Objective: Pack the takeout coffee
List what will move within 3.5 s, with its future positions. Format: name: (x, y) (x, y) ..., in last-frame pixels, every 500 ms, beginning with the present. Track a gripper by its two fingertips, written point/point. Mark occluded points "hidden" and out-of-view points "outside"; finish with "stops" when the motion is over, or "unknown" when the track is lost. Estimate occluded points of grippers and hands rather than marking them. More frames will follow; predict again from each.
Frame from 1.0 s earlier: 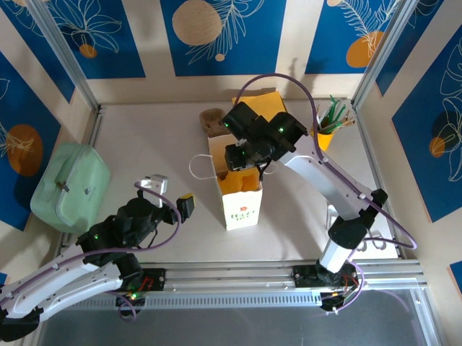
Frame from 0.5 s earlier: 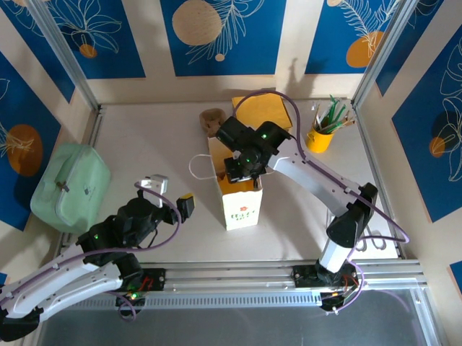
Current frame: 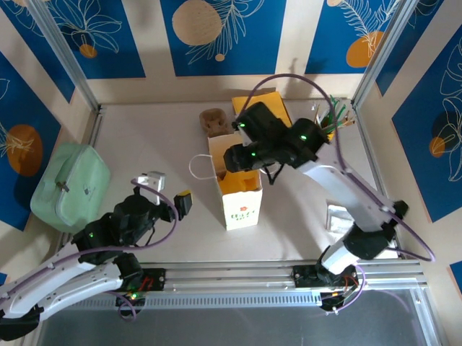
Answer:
robot's left gripper: (161, 184)/(189, 191) (137, 174)/(169, 179) (119, 183)/(149, 180) (121, 186)/(148, 185) (130, 172)/(156, 172) (132, 164)/(158, 164) (132, 165)/(157, 164) unknown
robot's right gripper: (230, 163)/(245, 159) (272, 163)/(295, 160) (312, 169)/(339, 178) (311, 177)/(336, 185) (296, 167)/(320, 168) (294, 163)/(317, 163) (293, 163)/(316, 163) unknown

